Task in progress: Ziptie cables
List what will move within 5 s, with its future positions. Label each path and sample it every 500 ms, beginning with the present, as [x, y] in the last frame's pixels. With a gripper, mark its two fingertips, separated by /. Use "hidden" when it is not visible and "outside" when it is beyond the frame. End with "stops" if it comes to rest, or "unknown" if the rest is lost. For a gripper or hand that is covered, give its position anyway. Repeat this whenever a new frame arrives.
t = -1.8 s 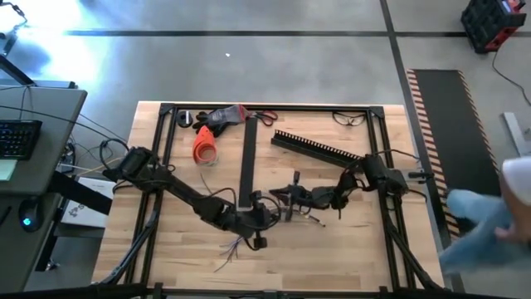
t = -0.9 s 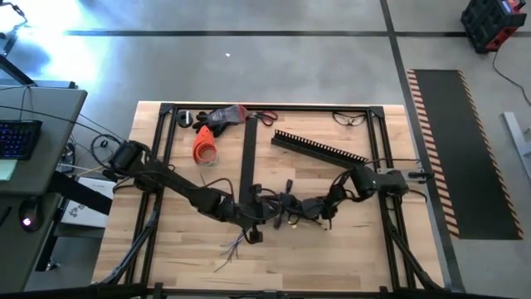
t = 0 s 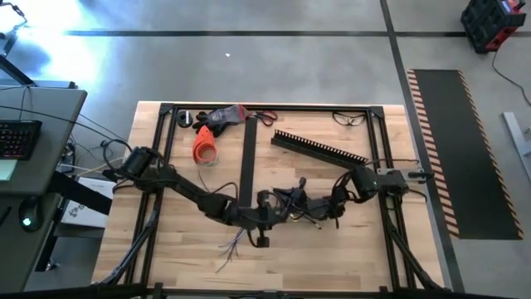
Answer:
robot's left gripper: [285, 219]/[285, 219] [284, 221]/[284, 221] [281, 224]/[280, 232] [263, 209]/[260, 220] [257, 204]/[258, 213] [273, 199]/[273, 206] [278, 198]/[278, 199] [275, 196]/[275, 196] stops

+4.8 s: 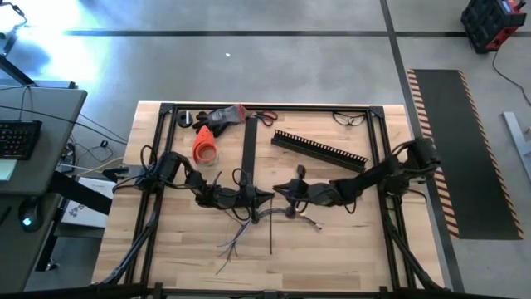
black zip tie: [271, 224] [271, 224] [272, 222] [272, 221] [271, 221] [270, 223] [277, 223] [287, 221] [293, 220] stops
robot's right gripper: [273, 189]/[273, 189] [273, 191]/[273, 191] [274, 205]/[274, 204] [282, 246]/[277, 239] [275, 243]/[270, 241] [269, 244]/[269, 244] [273, 233]/[273, 233] [276, 230]/[276, 230] [307, 240]/[304, 234] [301, 240]/[296, 236] [299, 243]/[294, 242]

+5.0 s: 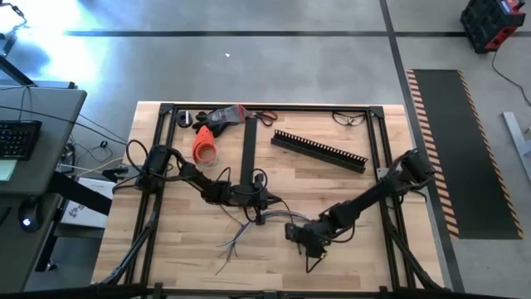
black zip tie: [293, 223] [290, 223] [296, 218] [299, 215] [301, 213] [303, 211] [305, 201] [301, 198] [299, 198] [297, 199] [295, 200]
robot's left gripper: [282, 200]/[282, 200] [282, 200]/[282, 200] [291, 206]/[291, 206] [300, 209]/[300, 209] [301, 207]/[301, 207] [301, 211]/[301, 211] [301, 212]/[301, 213] [295, 215]/[293, 221] [303, 219]/[301, 226] [301, 220]/[299, 227] [300, 219]/[297, 229]
robot's right gripper: [299, 243]/[294, 242] [285, 246]/[285, 246] [285, 232]/[285, 232] [294, 228]/[294, 228] [294, 229]/[294, 229] [293, 231]/[293, 231] [293, 231]/[293, 231] [302, 227]/[302, 227] stops

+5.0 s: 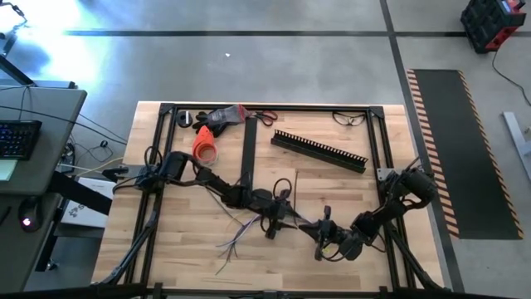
black zip tie: [295, 200] [295, 200] [291, 198] [284, 198] [282, 197] [287, 197] [289, 197] [290, 195] [289, 199] stops
robot's left gripper: [300, 219]/[297, 229] [300, 220]/[298, 225] [299, 224]/[299, 224] [301, 221]/[301, 221] [299, 222]/[299, 222] [299, 224]/[299, 224] [296, 225]/[296, 225] [291, 224]/[291, 224] [289, 232]/[289, 232] stops
robot's right gripper: [298, 227]/[298, 227] [295, 226]/[295, 226] [296, 231]/[297, 227] [309, 231]/[309, 223] [303, 222]/[303, 222] [298, 223]/[298, 223] [289, 223]/[289, 223] [288, 208]/[289, 208] [290, 183]/[295, 175] [289, 178]/[296, 170] [291, 191]/[294, 184]

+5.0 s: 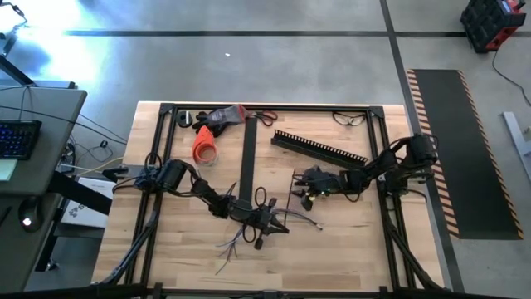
black zip tie: [289, 199] [289, 198] [288, 198] [287, 198] [287, 198] [287, 197] [287, 199] [290, 200] [297, 201] [299, 205] [298, 206]
robot's left gripper: [289, 232]/[289, 232] [290, 230]/[290, 230] [290, 228]/[290, 228] [290, 228]/[290, 228] [290, 228]/[290, 228] [290, 228]/[290, 228] [290, 227]/[290, 227] [291, 226]/[291, 226] [292, 215]/[292, 215] [293, 214]/[293, 214] [297, 210]/[297, 210]
robot's right gripper: [291, 191]/[294, 184] [290, 178]/[294, 172] [289, 178]/[292, 173] [289, 176]/[289, 176] [286, 180]/[286, 180] [284, 178]/[287, 171] [283, 180]/[286, 174] [284, 180]/[284, 180] [289, 184]/[289, 184] [295, 193]/[295, 193] [296, 194]/[296, 194]

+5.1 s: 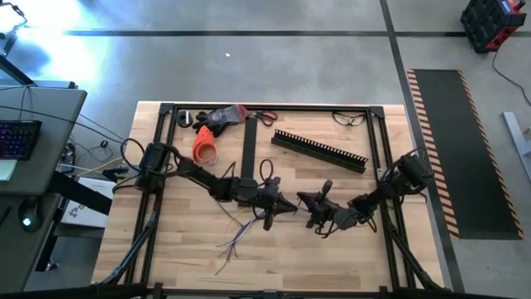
robot's right gripper: [298, 194]/[298, 194] [297, 195]/[297, 195] [295, 197]/[295, 197] [297, 198]/[297, 198] [296, 198]/[296, 198] [296, 200]/[296, 200] [297, 203]/[297, 203] [293, 203]/[293, 203] [293, 205]/[293, 205] stops

